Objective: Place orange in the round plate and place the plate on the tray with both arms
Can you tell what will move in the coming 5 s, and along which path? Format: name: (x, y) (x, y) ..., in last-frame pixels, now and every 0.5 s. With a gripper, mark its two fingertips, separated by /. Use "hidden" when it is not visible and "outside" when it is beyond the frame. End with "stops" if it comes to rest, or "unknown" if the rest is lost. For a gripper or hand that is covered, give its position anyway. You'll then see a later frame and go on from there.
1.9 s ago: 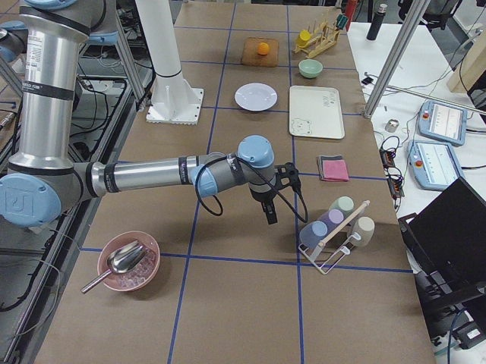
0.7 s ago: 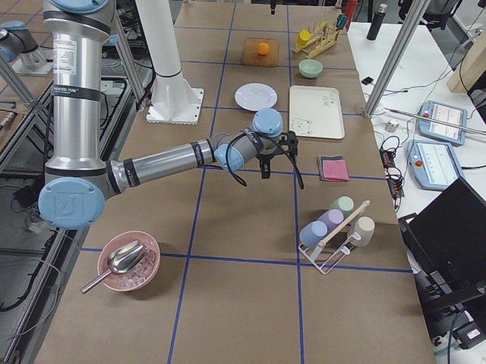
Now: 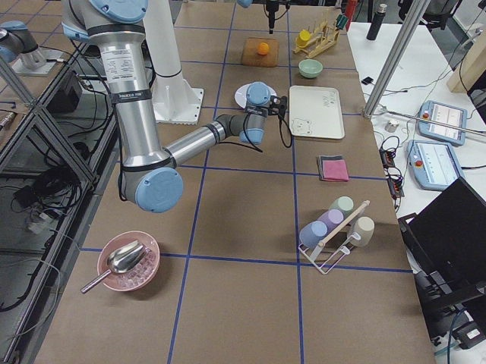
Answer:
orange: (263, 49) (263, 49) (263, 49) (263, 49) (263, 49) (265, 50) (265, 55) (262, 67) (258, 78) (260, 85) (261, 93)
left gripper: (259, 132)/(254, 132) (258, 128)/(253, 128) (257, 125)/(252, 125) (257, 124)/(252, 124) (257, 124)/(252, 124) (255, 119)/(252, 121) (254, 114)/(252, 117) (254, 109)/(253, 114) (254, 104)/(254, 111) stops
right gripper: (271, 34)/(271, 31) (269, 41)/(269, 37) (267, 48)/(268, 42) (266, 51)/(267, 45) (265, 53)/(266, 46) (267, 55)/(268, 48) (268, 60)/(268, 53) (265, 71)/(265, 64) (262, 83)/(263, 75) (263, 85)/(264, 78) (264, 88)/(265, 81)

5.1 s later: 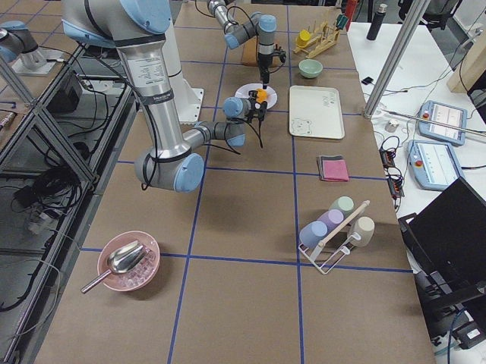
orange: (261, 95) (261, 95) (261, 94) (263, 91) (267, 85) (273, 81) (290, 90) (306, 98) (318, 105) stops
round white plate: (256, 97) (256, 97) (256, 97) (258, 94) (262, 89) (268, 85) (283, 93) (298, 101) (309, 107) stops
left gripper: (256, 102)/(256, 108) (256, 102)/(256, 108) (256, 103)/(256, 107) (257, 101)/(257, 104) (258, 95)/(258, 98) (262, 91)/(262, 94) (276, 96)/(275, 99) (290, 100)/(289, 104) (299, 106)/(298, 109) (296, 114)/(294, 116) (293, 121)/(290, 123)
right gripper: (264, 89)/(265, 82) (267, 83)/(268, 77) (269, 80)/(269, 74) (271, 74)/(272, 69) (274, 65)/(275, 60) (277, 56)/(278, 52) (279, 52)/(280, 48) (281, 48)/(281, 45) (282, 43)/(282, 40) (281, 35)/(281, 32) (280, 27)/(280, 24)

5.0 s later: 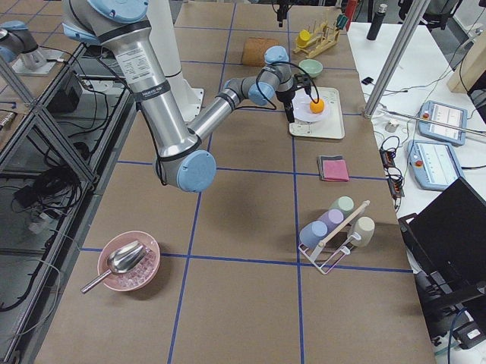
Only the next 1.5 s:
left gripper: (293, 121)/(290, 123) (286, 161)/(282, 163) (278, 202)/(275, 202) (274, 224)/(270, 225)

